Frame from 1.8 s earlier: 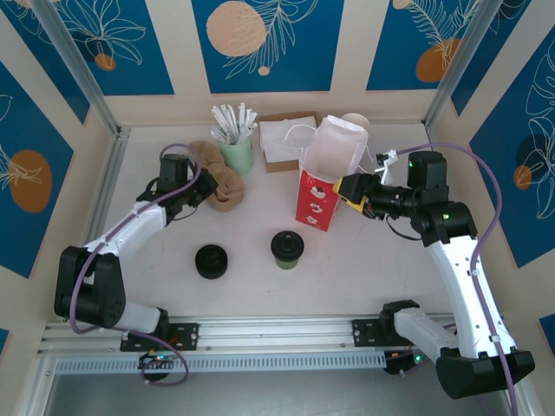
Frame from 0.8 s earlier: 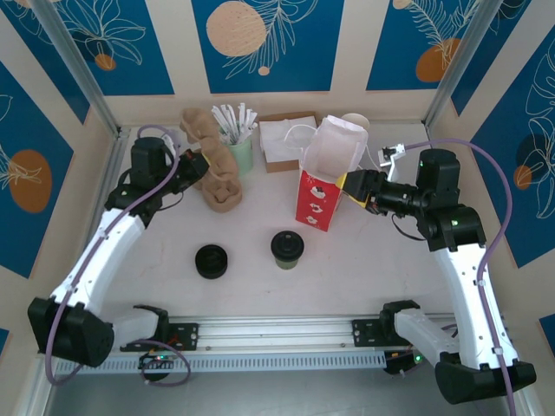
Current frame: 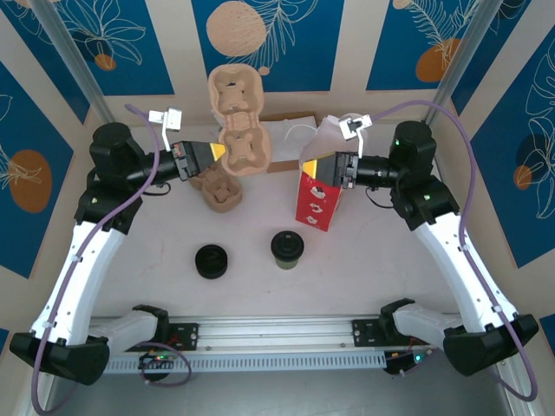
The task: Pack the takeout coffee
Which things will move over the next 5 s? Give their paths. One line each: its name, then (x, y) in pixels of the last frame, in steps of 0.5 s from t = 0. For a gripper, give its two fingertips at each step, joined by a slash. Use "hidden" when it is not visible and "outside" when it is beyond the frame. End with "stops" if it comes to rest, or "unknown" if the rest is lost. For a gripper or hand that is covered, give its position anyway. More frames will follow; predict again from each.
brown pulp cup carrier: (240, 120) (258, 122) (266, 122) (268, 123) (271, 123) (273, 124) (278, 132) (286, 149) (290, 164) (289, 174) (293, 173)
robot's left gripper: (223, 148)/(223, 148) (239, 152)/(239, 152) (244, 151)/(244, 151) (245, 151)/(245, 152) (248, 153)/(248, 153) (249, 154)/(249, 154) (249, 152)/(251, 155) (261, 137)/(271, 161) (279, 150)/(285, 177) (287, 165)/(291, 189) (289, 169)/(292, 186)
robot's right gripper: (304, 166)/(307, 163) (293, 165)/(293, 159) (294, 164)/(294, 157) (298, 163)/(302, 155) (297, 162)/(300, 154) (297, 162)/(298, 158) (297, 160)/(297, 160) (310, 165)/(310, 165) (310, 192)/(311, 192) (309, 197)/(309, 197) (310, 198)/(310, 198)

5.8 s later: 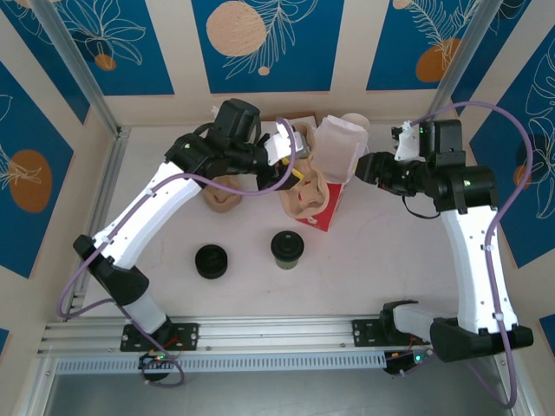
brown pulp cup carrier: (301, 172) (311, 169) (321, 166) (331, 162) (333, 179) (334, 195) (337, 203) (337, 204) (337, 206) (339, 206) (342, 202)
red and white paper bag: (328, 172) (332, 175) (337, 177) (342, 179) (340, 192) (339, 204) (339, 211) (338, 215) (339, 216) (341, 214) (343, 212)
robot's left gripper: (298, 164)/(302, 178) (310, 153)/(315, 164) (318, 146)/(323, 157) (326, 152)/(330, 161) (337, 178)/(339, 186) (337, 191)/(338, 198) (336, 201)/(338, 207) (334, 199)/(337, 205) stops
robot's right gripper: (357, 169)/(371, 174) (356, 160)/(371, 168) (360, 159)/(360, 159) (371, 167)/(371, 168) (366, 188)/(366, 188) (366, 192)/(366, 192) (365, 197)/(365, 197) (361, 203)/(361, 203) (363, 201)/(363, 201) (369, 199)/(369, 199) (371, 187)/(382, 191)

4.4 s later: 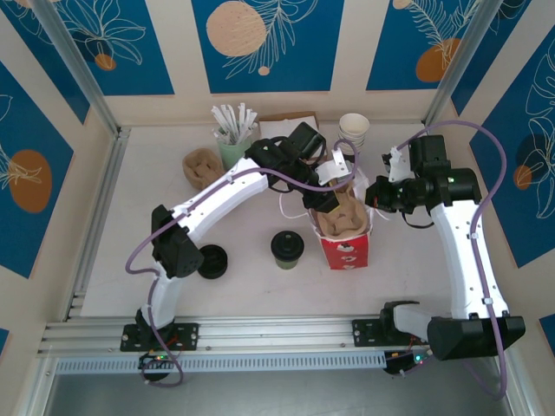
robot's left gripper: (335, 201)/(338, 208) (336, 197)/(339, 205) (336, 192)/(340, 199) (335, 192)/(340, 198) (335, 192)/(340, 198) (334, 191)/(339, 197) (332, 193)/(337, 199) (334, 195)/(338, 203) (334, 196)/(338, 204) (339, 198)/(342, 206) (345, 201)/(349, 209)
robot's right gripper: (367, 199)/(368, 199) (368, 190)/(379, 194) (371, 213)/(379, 218) (365, 227)/(372, 234) (366, 218)/(369, 221) (369, 222)/(369, 222) (365, 224)/(366, 224) (371, 203)/(379, 212) (368, 188)/(380, 198) (363, 192)/(371, 197) (370, 195)/(371, 196)

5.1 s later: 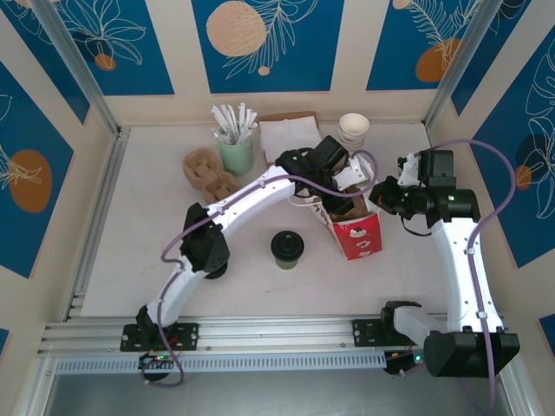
brown pulp cup carrier: (349, 206) (353, 208) (357, 209) (357, 210) (356, 213) (343, 210) (334, 209) stops
robot's left gripper: (346, 201)/(350, 209) (351, 204)/(355, 213) (354, 206)/(359, 215) (355, 205)/(362, 220) (357, 191)/(366, 212) (343, 163)/(359, 184) (316, 161)/(336, 180) (294, 164)/(317, 184) (272, 168)/(300, 190) (254, 190)/(283, 211) (252, 194)/(281, 215)
robot's right gripper: (372, 195)/(372, 196) (377, 198)/(378, 198) (380, 200)/(381, 200) (381, 200)/(382, 201) (383, 200)/(383, 200) (381, 196)/(381, 197) (371, 192)/(375, 197) (384, 174)/(401, 184) (390, 160)/(409, 169) (362, 160)/(380, 164) (361, 159)/(379, 162)

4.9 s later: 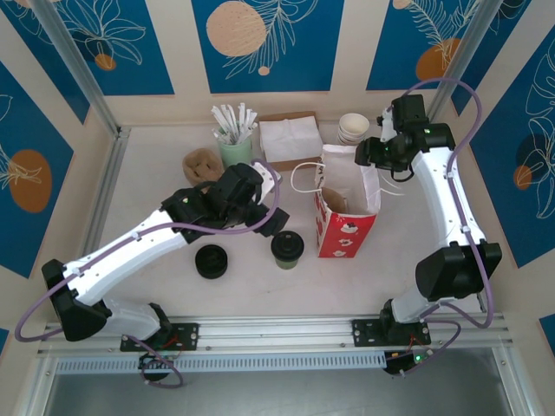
brown pulp cup carrier: (333, 208) (339, 206) (352, 207) (356, 209) (353, 209) (355, 210) (351, 211) (340, 211) (330, 211) (328, 217) (315, 216)
red and white paper bag: (346, 200) (344, 200) (347, 201) (350, 203) (348, 202) (349, 204) (346, 204) (339, 204) (331, 204) (330, 211) (326, 210)
green coffee cup with black lid: (287, 250) (287, 250) (287, 250) (287, 250) (287, 250) (287, 249) (283, 244) (275, 234) (266, 225) (268, 220) (271, 214)
robot's left gripper: (252, 193)/(281, 214) (258, 212)/(284, 231) (270, 229)/(295, 248) (275, 233)/(300, 253) (275, 236)/(298, 254) (277, 237)/(297, 252) (276, 237)/(297, 250) (264, 228)/(285, 240) (251, 214)/(273, 222) (253, 211)/(275, 219) (257, 198)/(280, 206)
robot's right gripper: (361, 159)/(380, 162) (364, 160)/(365, 160) (372, 158)/(372, 158) (375, 161)/(376, 161) (378, 161)/(378, 161) (378, 161)/(378, 161) (377, 163)/(378, 163) (368, 162)/(368, 162) (361, 162)/(361, 162) (358, 169)/(358, 169) (351, 170)/(351, 170)

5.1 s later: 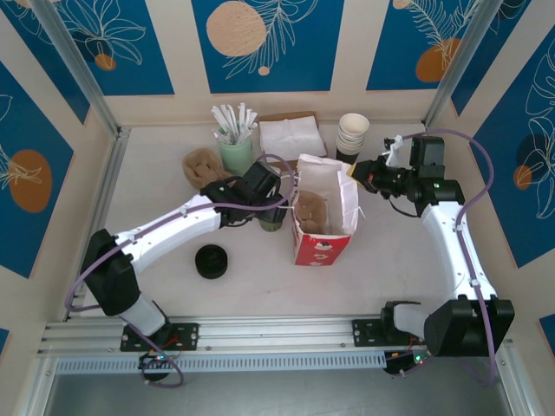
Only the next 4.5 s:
brown pulp cup carrier: (311, 215) (313, 222) (312, 222) (310, 223) (307, 223) (305, 219) (306, 221) (309, 222) (320, 227) (324, 228)
red and white paper bag: (324, 210) (321, 217) (320, 216) (317, 217) (312, 217) (311, 213) (311, 215) (311, 217) (317, 222) (319, 223)
green coffee cup with black lid: (271, 212) (270, 203) (266, 182) (262, 160) (291, 162) (310, 181) (312, 202) stops
robot's left gripper: (256, 200)/(279, 207) (255, 191)/(279, 197) (249, 166)/(275, 172) (239, 141)/(268, 148) (267, 135)/(296, 145) (296, 165)/(321, 178) (301, 187)/(324, 201) (301, 189)/(324, 202) (298, 187)/(321, 199) (303, 187)/(325, 201)
robot's right gripper: (349, 172)/(349, 172) (345, 185)/(345, 185) (345, 182)/(345, 182) (343, 181)/(344, 182) (339, 182)/(339, 182) (338, 178)/(338, 178) (338, 179)/(338, 180) (339, 180)/(339, 180) (347, 182)/(347, 182) (351, 168)/(361, 171)

